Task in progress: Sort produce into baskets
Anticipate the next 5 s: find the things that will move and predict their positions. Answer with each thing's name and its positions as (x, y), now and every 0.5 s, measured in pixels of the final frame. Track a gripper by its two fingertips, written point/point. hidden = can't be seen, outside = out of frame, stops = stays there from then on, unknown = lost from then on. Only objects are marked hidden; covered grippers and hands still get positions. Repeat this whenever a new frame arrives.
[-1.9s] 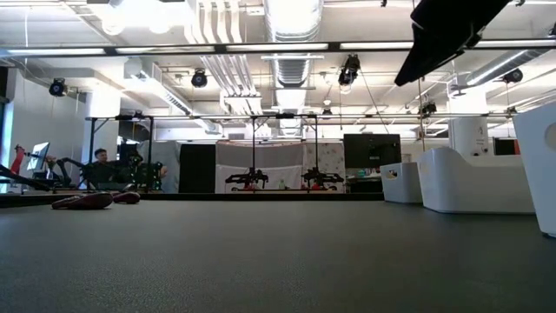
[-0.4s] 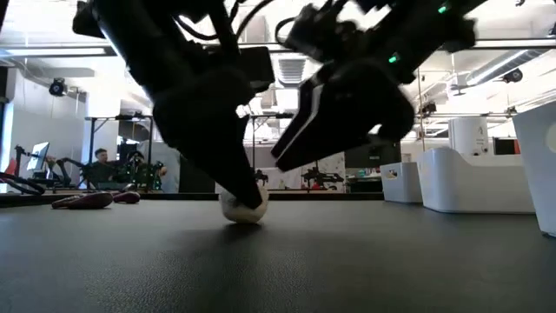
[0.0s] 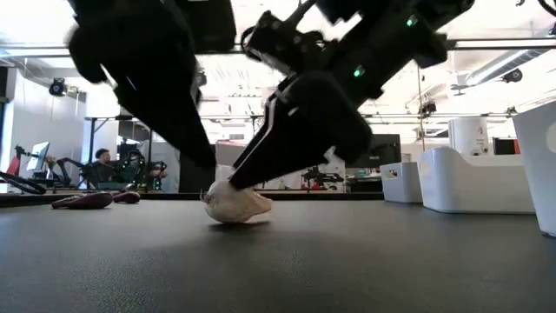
large white garlic bulb: (236, 202) (254, 198) (400, 67) (478, 113) (471, 141) hidden hidden hidden hidden hidden hidden
small white garlic bulb: hidden hidden hidden hidden hidden hidden hidden hidden (181, 95) (295, 157) (308, 195)
left gripper: (211, 170)/(207, 167) (135, 76)/(140, 74) outside outside outside outside outside outside (186, 96)/(194, 91) (303, 156)/(311, 150) (308, 175)/(321, 165)
right gripper: (232, 188)/(234, 167) (233, 222)/(238, 193) (379, 77)/(382, 69) (457, 122)/(460, 111) (442, 140)/(445, 129) (419, 119)/(413, 112) (417, 119)/(412, 115) (403, 107)/(395, 99) (373, 106)/(363, 96) (351, 139)/(343, 128) (333, 159)/(332, 147)

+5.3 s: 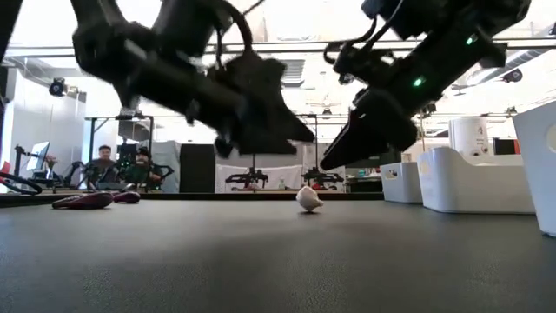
small white garlic bulb: (308, 199) (307, 202) (350, 185) (422, 155) (465, 137) hidden hidden hidden hidden hidden hidden
small purple eggplant: (89, 202) (89, 202) (89, 202) (89, 202) (89, 202) (89, 202) (89, 202) (87, 202) (85, 203) (80, 203) (209, 161)
left gripper: (295, 152)/(315, 139) (274, 130)/(288, 115) (225, 138)/(237, 125) (159, 166)/(169, 159) (111, 182)/(119, 179) (88, 180)/(94, 178) (104, 198)/(108, 193) (104, 210)/(103, 202) (98, 211)/(91, 203) (90, 210)/(80, 203) (219, 162)/(209, 157)
right gripper: (323, 170)/(324, 156) (297, 201)/(301, 188) (330, 194)/(336, 182) (403, 162)/(409, 151) (436, 128)/(438, 117) (408, 90)/(402, 78) (397, 81)/(388, 69) (395, 85)/(386, 74) stops

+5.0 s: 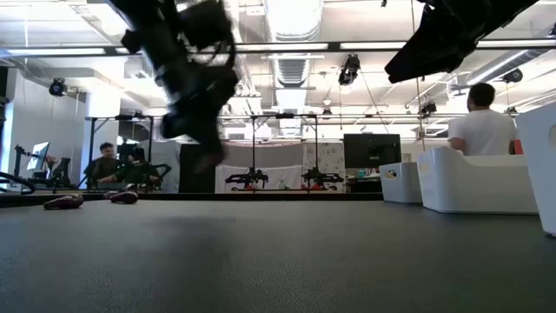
small purple eggplant: (209, 161) (256, 200) (240, 206) (242, 206) (225, 206) hidden hidden hidden hidden hidden hidden
left gripper: (219, 162)/(209, 157) (274, 195)/(261, 193) (246, 157)/(251, 151) (162, 44)/(169, 39) (54, 14)/(60, 10) outside outside outside (124, 69)/(131, 63) (109, 103)/(105, 99) (96, 150)/(79, 148)
right gripper: (391, 83)/(385, 72) (347, 102)/(341, 92) (275, 173)/(271, 166) (244, 216)/(244, 207) (241, 214)/(244, 206) outside outside outside (377, 50)/(364, 33) (349, 47)/(296, 27) (309, 46)/(210, 24)

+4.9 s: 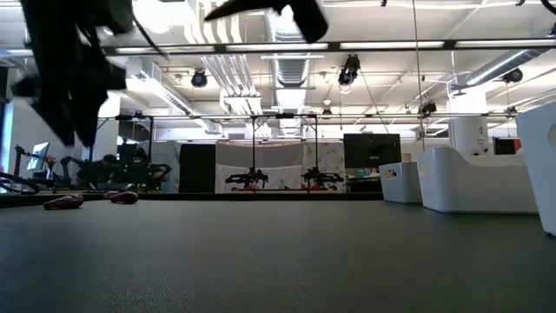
small purple eggplant: (63, 203) (109, 188) (155, 172) (208, 172) (261, 196) (272, 209) (277, 209) (274, 209) (271, 209) (228, 207) (207, 206)
left gripper: (89, 149)/(70, 147) (127, 155)/(112, 153) (165, 161)/(153, 158) (217, 171)/(207, 170) (277, 183)/(264, 188) (253, 186)/(241, 193) (218, 189)/(212, 192) (217, 189)/(211, 191) (216, 189)/(210, 190) (216, 189)/(209, 190) (192, 163)/(186, 166)
right gripper: (311, 43)/(205, 20) (299, 57)/(228, 40) (286, 72)/(251, 60) (300, 107)/(286, 98) (335, 156)/(321, 145) (306, 175)/(294, 165) (285, 206)/(277, 200) (281, 210)/(271, 203) (278, 214)/(264, 206) (283, 220)/(268, 214) (244, 214)/(237, 208)

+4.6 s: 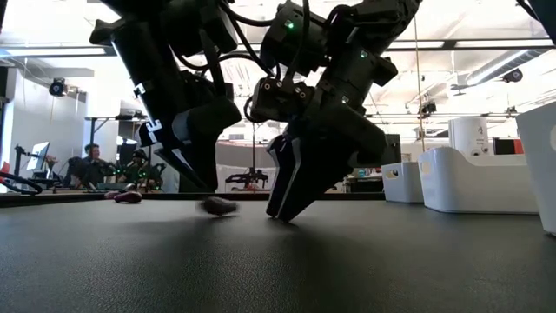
small purple eggplant: (218, 206) (204, 206) (191, 205) (189, 201) (195, 195) (303, 123) (506, 15) hidden hidden hidden hidden
left gripper: (215, 190)/(209, 190) (186, 156)/(180, 160) (158, 123)/(151, 129) (143, 121)/(137, 127) (138, 140)/(133, 145) (143, 151)/(138, 154) (173, 156)/(167, 160) (184, 143)/(179, 148) (162, 149)/(158, 152) (149, 150)/(144, 154) (143, 174)/(117, 174)
right gripper: (284, 221)/(269, 216) (234, 212)/(229, 206) (185, 203)/(188, 197) (173, 199)/(176, 193) (187, 198)/(183, 192) (304, 127)/(300, 121) (511, 20)/(506, 14) (526, 44)/(520, 36) outside outside (330, 17)/(314, 11)

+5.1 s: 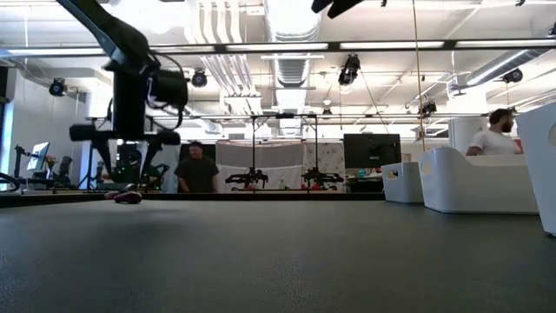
small purple eggplant: (128, 197) (128, 197) (125, 198) (161, 197) (197, 197) (218, 199) (228, 201) (235, 203) (235, 203) (237, 201) (241, 197)
left gripper: (142, 178)/(111, 178) (142, 190)/(116, 193) (129, 203)/(105, 207) (168, 199)/(147, 203) (208, 195)/(189, 199) (228, 190)/(208, 193) (181, 151)/(170, 152) (144, 118)/(138, 123) (129, 136)/(117, 154) (111, 172)/(98, 189) (133, 180)/(122, 197)
right gripper: (330, 17)/(314, 11) (353, 28)/(345, 23) (365, 30)/(354, 26) (366, 41)/(358, 33) (367, 52)/(361, 40) (373, 74)/(365, 61) (316, 105)/(310, 97) (260, 143)/(256, 138) (228, 194)/(228, 186) (229, 208)/(232, 198) (233, 203)/(237, 194)

